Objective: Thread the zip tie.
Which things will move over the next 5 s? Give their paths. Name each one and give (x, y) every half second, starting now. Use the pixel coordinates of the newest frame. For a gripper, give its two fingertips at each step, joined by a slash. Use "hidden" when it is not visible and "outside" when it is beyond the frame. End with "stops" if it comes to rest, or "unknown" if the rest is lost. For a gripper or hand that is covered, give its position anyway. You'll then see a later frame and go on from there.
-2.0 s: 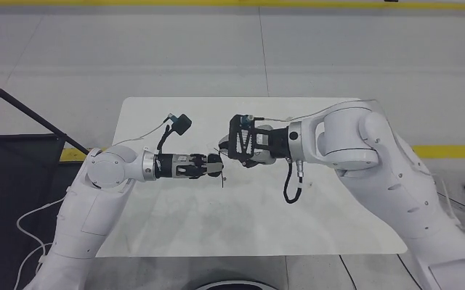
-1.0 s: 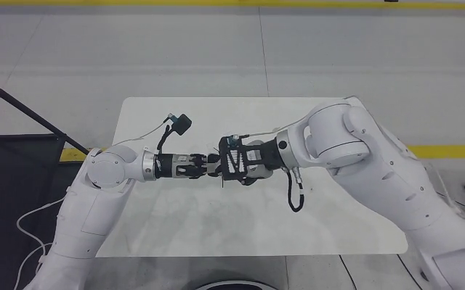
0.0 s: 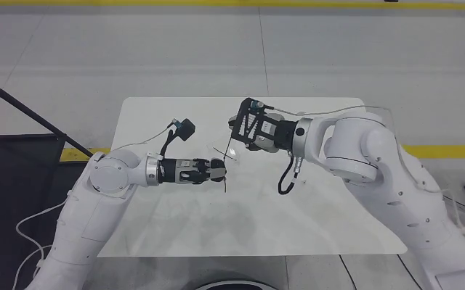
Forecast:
black zip tie: (225, 160) (223, 161) (223, 161) (222, 159) (220, 152) (217, 144) (219, 142) (219, 141) (222, 136) (229, 132) (229, 142)
robot's left gripper: (226, 171)/(226, 171) (225, 164)/(225, 164) (224, 157)/(224, 157) (224, 159)/(224, 159) (222, 152)/(222, 153) (216, 137)/(216, 137) (222, 137)/(222, 137) (222, 137)/(222, 137) (222, 138)/(222, 138) (208, 130)/(211, 145) (203, 138)/(181, 136)
robot's right gripper: (228, 127)/(228, 126) (222, 142)/(222, 142) (219, 160)/(219, 160) (221, 150)/(221, 149) (222, 143)/(224, 137) (233, 162)/(249, 127) (229, 164)/(245, 135) (220, 159)/(227, 148) (222, 153)/(223, 153) (229, 147)/(229, 147) (229, 164)/(229, 164)

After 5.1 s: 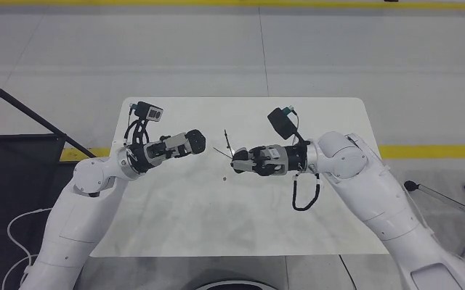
black zip tie: (228, 144) (223, 154) (220, 157) (219, 156) (219, 153) (219, 149) (223, 148) (227, 149) (228, 148) (227, 141) (217, 143)
robot's left gripper: (203, 138)/(182, 137) (210, 139)/(184, 129) (217, 140)/(205, 132) (219, 141)/(212, 135) (216, 139)/(216, 139) (210, 136)/(209, 135) (206, 136)/(206, 136) (204, 137)/(204, 137) (204, 138)/(204, 138) (205, 138)/(189, 126) (170, 137)/(168, 121)
robot's right gripper: (229, 164)/(229, 164) (224, 172)/(224, 172) (222, 174)/(221, 174) (222, 174)/(222, 174) (222, 174)/(222, 174) (230, 166)/(229, 166) (242, 162)/(241, 162) (248, 162)/(248, 162) (249, 164)/(248, 164) (235, 166)/(235, 165) (235, 163)/(235, 163)

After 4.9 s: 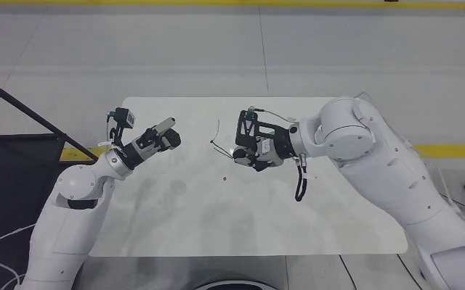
black zip tie: (217, 143) (218, 145) (219, 148) (220, 151) hidden hidden hidden hidden (225, 150) stops
robot's left gripper: (175, 135)/(170, 119) (166, 139)/(162, 122) (164, 138)/(164, 120) (158, 140)/(156, 121) (158, 141)/(156, 122) (157, 141)/(155, 123) (154, 140)/(151, 121) (152, 135)/(150, 117) (158, 134)/(158, 116) stops
robot's right gripper: (233, 161)/(233, 161) (234, 160)/(234, 160) (241, 165)/(241, 164) (239, 164)/(239, 164) (236, 164)/(236, 164) (232, 169)/(238, 161) (223, 166)/(235, 148) (210, 144)/(228, 118) (213, 133)/(227, 104) (215, 136)/(230, 104) (203, 109)/(221, 76)

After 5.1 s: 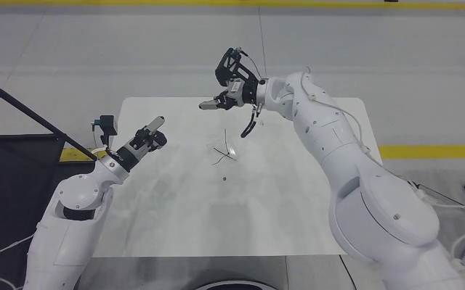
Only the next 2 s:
robot's left gripper: (159, 134)/(160, 117) (159, 134)/(160, 117) (155, 133)/(154, 115) (154, 129)/(154, 111) (161, 124)/(165, 107)
robot's right gripper: (199, 108)/(218, 74) (198, 108)/(216, 73) (191, 105)/(209, 67) (187, 110)/(207, 72) (219, 141)/(246, 97)

